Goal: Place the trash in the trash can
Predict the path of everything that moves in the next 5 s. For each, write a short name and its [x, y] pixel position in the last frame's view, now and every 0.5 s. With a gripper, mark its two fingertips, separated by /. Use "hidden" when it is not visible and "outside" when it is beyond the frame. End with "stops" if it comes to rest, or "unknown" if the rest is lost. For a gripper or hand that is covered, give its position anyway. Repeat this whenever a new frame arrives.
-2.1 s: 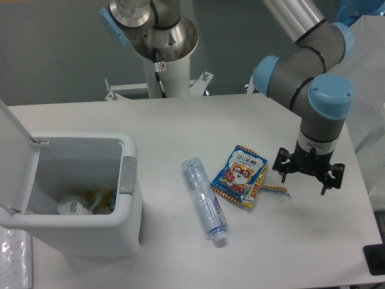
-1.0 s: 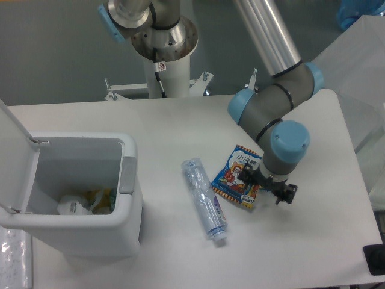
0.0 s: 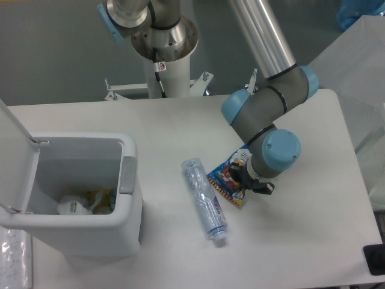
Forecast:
blue snack bag: [235, 176] [247, 191] [259, 207] [260, 216] [220, 204] [157, 184] [84, 161] [42, 161] [64, 186] [80, 197] [83, 197]
gripper: [242, 187]/[242, 187] [261, 190]/[261, 190] [287, 211]/[287, 211] [279, 213]/[279, 213] [240, 200]/[240, 200] [137, 176]/[137, 176] [59, 153]/[59, 153] [41, 153]/[32, 149] [62, 155]/[11, 129] [141, 174]/[88, 155] [250, 221]/[204, 215]

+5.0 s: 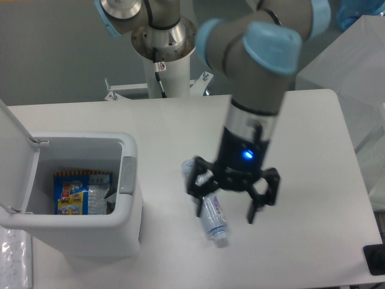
clear plastic bottle: [205, 200] [205, 200] [205, 200] [205, 200] [205, 200] [207, 200] [215, 199] [219, 203] [231, 217] [232, 224] [203, 206]
gripper: [250, 221]/[204, 215] [268, 232]/[229, 233] [253, 232]/[218, 236] [246, 231]/[212, 235] [238, 234]/[206, 237] [231, 234]/[208, 236] [225, 235]/[214, 236] [224, 236]/[220, 237] [243, 260]/[243, 260] [250, 258]/[250, 258] [214, 221]/[214, 221]

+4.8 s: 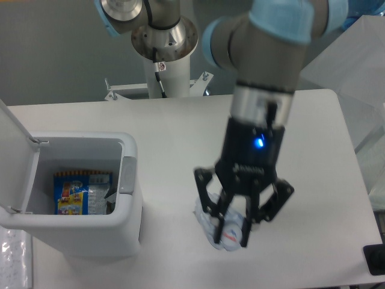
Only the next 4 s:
clear plastic bottle: [223, 222] [179, 187] [99, 165] [56, 154] [65, 160] [79, 188] [72, 197] [66, 205] [62, 210]
gripper: [229, 241]/[229, 241] [184, 192]/[184, 192] [54, 155]/[54, 155] [26, 146]/[25, 145] [37, 158]/[34, 156] [72, 159]/[26, 129] [173, 155]/[123, 135] [291, 185]/[245, 178] [325, 188]/[281, 183]

